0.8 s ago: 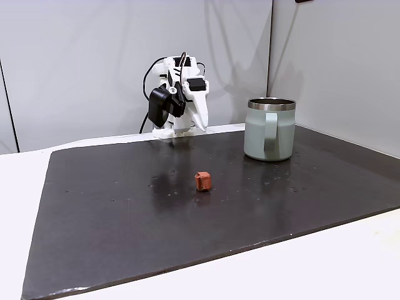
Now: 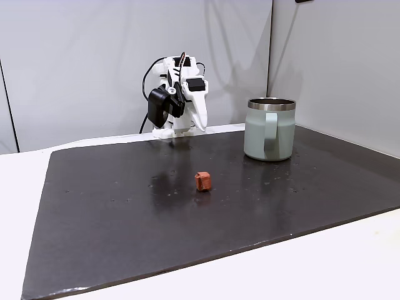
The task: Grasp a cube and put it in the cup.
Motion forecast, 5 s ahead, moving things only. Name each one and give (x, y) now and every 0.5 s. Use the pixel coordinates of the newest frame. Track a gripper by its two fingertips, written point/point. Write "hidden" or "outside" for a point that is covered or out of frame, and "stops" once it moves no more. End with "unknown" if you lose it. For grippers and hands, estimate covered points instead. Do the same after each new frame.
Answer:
white robot gripper: (204, 131)/(202, 129) (204, 110)/(201, 109) (200, 102)/(198, 102) (201, 116)/(199, 116) (203, 130)/(200, 128) (204, 138)/(202, 135) (203, 145)/(201, 142) (200, 157)/(199, 152) (198, 171)/(198, 165) (201, 187)/(199, 176) (204, 188)/(201, 180)

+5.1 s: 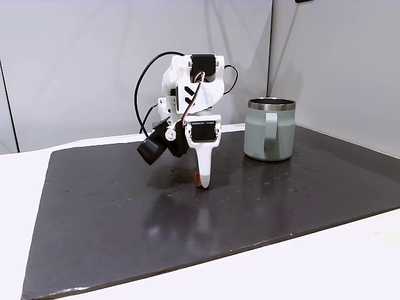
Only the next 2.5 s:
small red-brown cube: (202, 178) (201, 175) (211, 121) (220, 67) (245, 77) (269, 87)
white robot gripper: (205, 187)/(201, 180) (204, 184)/(201, 177) (216, 127)/(210, 124) (227, 69)/(219, 71) (253, 80)/(242, 82) (279, 90)/(264, 93)

